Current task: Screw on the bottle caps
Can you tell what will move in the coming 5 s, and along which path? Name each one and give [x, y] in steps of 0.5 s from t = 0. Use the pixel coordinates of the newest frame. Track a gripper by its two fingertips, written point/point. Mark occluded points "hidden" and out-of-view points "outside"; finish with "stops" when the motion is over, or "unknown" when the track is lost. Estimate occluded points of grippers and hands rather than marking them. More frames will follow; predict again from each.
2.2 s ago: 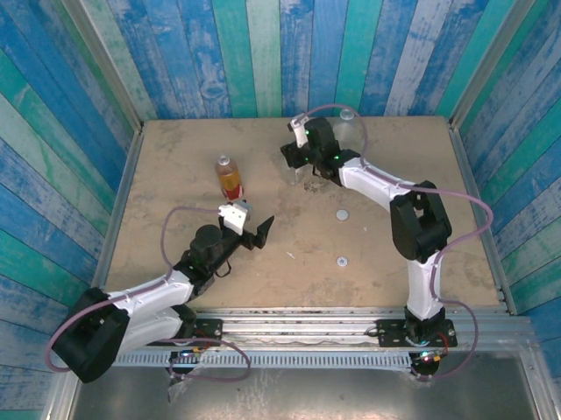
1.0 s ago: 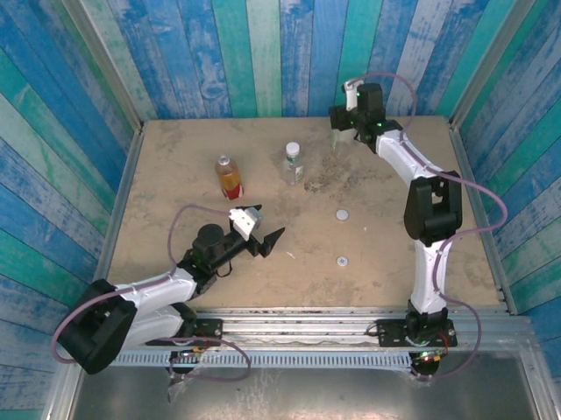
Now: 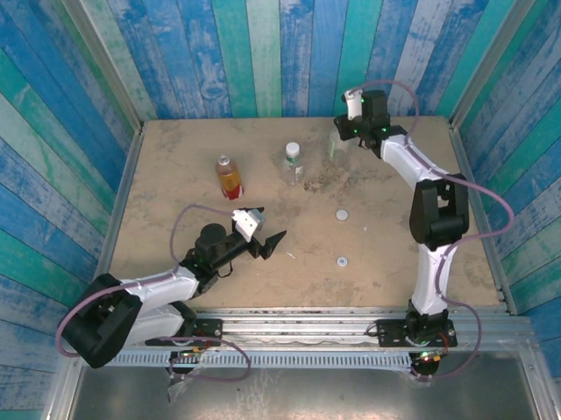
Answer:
clear bottle with pale green label: [341, 144] [332, 179] [311, 221] [302, 234] [297, 234] stops
robot's left gripper: [264, 210]/[285, 232] [275, 206]/[293, 229] [291, 210]/[302, 237] [298, 215]/[304, 242] [301, 218]/[305, 238] [301, 219]/[305, 237] [299, 222]/[303, 240] stops
robot's right gripper: [335, 121]/[345, 118] [331, 158]/[340, 152] [304, 213]/[306, 202] [298, 224]/[298, 212] [293, 223]/[293, 212] [294, 223]/[298, 199] [330, 199]/[351, 192] [334, 209]/[351, 206] [336, 214]/[349, 212] [338, 215]/[348, 213] [324, 199]/[335, 196]

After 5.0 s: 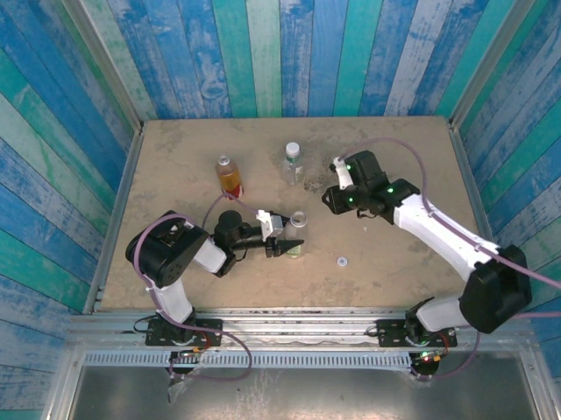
robot's right gripper: [324, 199]/[335, 196] [300, 203]/[309, 198] [294, 215]/[302, 209] [293, 219]/[301, 212] [292, 221]/[300, 212] [292, 221]/[301, 212] [290, 219]/[305, 204] [299, 217]/[305, 211] [298, 215]/[308, 207] [301, 208]/[307, 204] [302, 213]/[304, 212]

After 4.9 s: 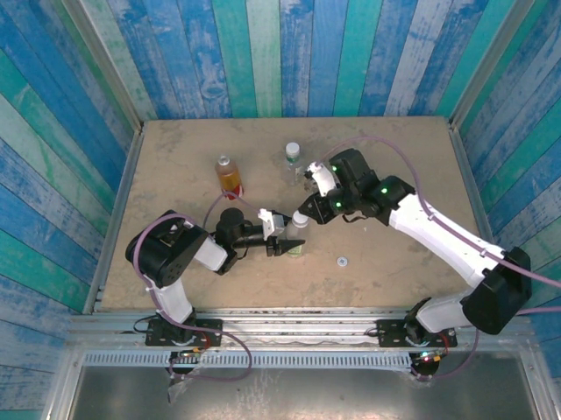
robot's left gripper: [300, 222]/[304, 240] [300, 222]/[304, 240] [300, 222]/[304, 240] [300, 222]/[304, 240] [300, 222]/[304, 240] [300, 223]/[304, 240] [298, 225]/[300, 244] [297, 228]/[298, 247] [295, 223]/[299, 242] [293, 206]/[301, 223] [296, 218]/[301, 237]
robot's right gripper: [299, 211]/[303, 209] [306, 225]/[310, 223] [300, 211]/[303, 209] [308, 229]/[312, 226] [304, 213]/[306, 212] [305, 232]/[313, 221] [302, 239]/[300, 212] [295, 232]/[293, 217] [294, 226]/[295, 213] [292, 205]/[300, 196] [301, 233]/[308, 205]

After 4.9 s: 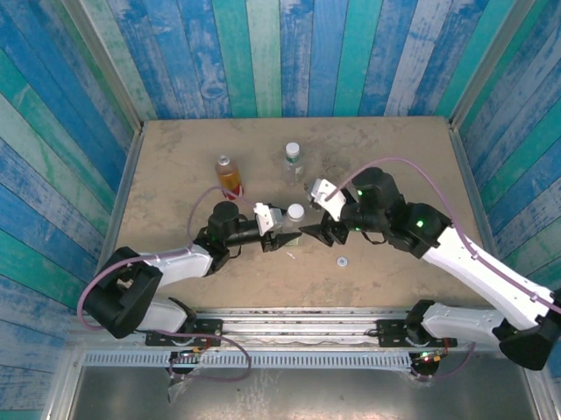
clear bottle with pale green label: [293, 226] [291, 233] [290, 237] [289, 228] [290, 229] [295, 226] [317, 199] [329, 170] [331, 164] stops
large white bottle cap: [295, 211] [295, 219] [294, 223] [292, 213] [294, 213] [299, 209] [322, 180] [333, 147] [335, 141] stops
robot's left gripper: [295, 214]/[301, 233] [298, 227]/[299, 246] [297, 227]/[298, 247] [290, 214]/[297, 232] [293, 216]/[298, 234] [296, 220]/[299, 239] [276, 204]/[292, 233] [255, 203]/[278, 223] [249, 195]/[274, 212] [217, 155]/[249, 164] [206, 150]/[237, 152]
robot's right gripper: [301, 228]/[311, 202] [294, 237]/[294, 215] [293, 234]/[293, 220] [291, 219]/[297, 208] [296, 223]/[307, 201] [288, 224]/[292, 213] [309, 193]/[318, 184] [328, 147]/[339, 144] [324, 147]/[343, 142] [326, 145]/[353, 135] [316, 157]/[343, 144]

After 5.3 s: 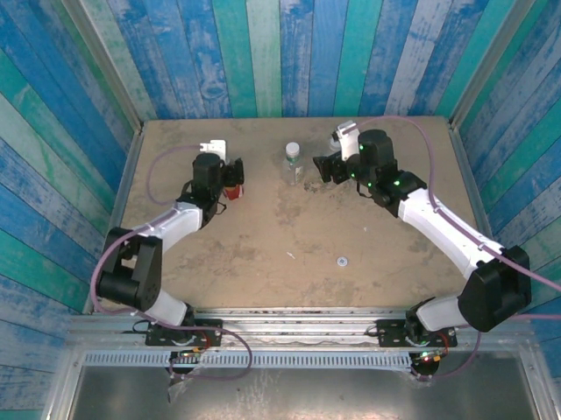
bottle with amber and red label: [229, 178] [229, 178] [229, 178] [256, 201] [286, 225] [289, 230] [289, 229] [290, 229] [292, 231] [297, 239] [298, 240]
robot's left gripper: [211, 159]/[239, 160] [215, 163]/[240, 163] [219, 163]/[238, 163] [253, 176]/[270, 186] [290, 210]/[297, 229] [292, 209]/[299, 232] [283, 210]/[297, 235] [284, 214]/[298, 232] [291, 220]/[301, 236] [297, 227]/[303, 245] [297, 227]/[303, 246]
robot's right gripper: [315, 159]/[342, 146] [314, 162]/[341, 148] [312, 164]/[338, 150] [310, 166]/[336, 152] [314, 165]/[340, 151] [315, 166]/[341, 151] [316, 170]/[342, 155] [319, 175]/[345, 160] [327, 189]/[353, 176] [334, 248]/[358, 237] [336, 260]/[350, 254]

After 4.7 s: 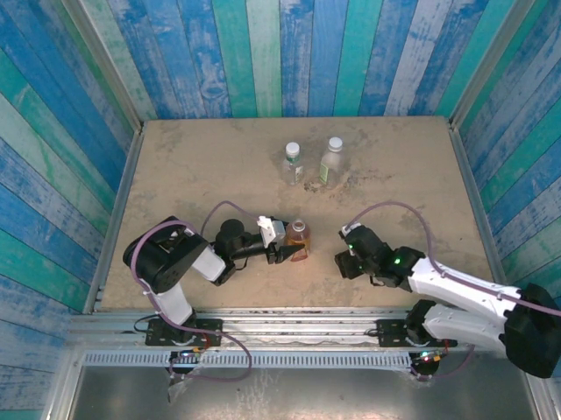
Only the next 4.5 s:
small white printed bottle cap: hidden hidden hidden hidden [315, 220] hidden hidden hidden [301, 223] [301, 223]
robot's right gripper: [337, 259]/[356, 251] [336, 261]/[348, 256] [337, 261]/[346, 258] [329, 239]/[338, 235] [303, 218]/[311, 213] [297, 223]/[305, 218] [295, 222]/[303, 216] [294, 225]/[304, 217] [297, 217]/[309, 209] [302, 218]/[307, 214]

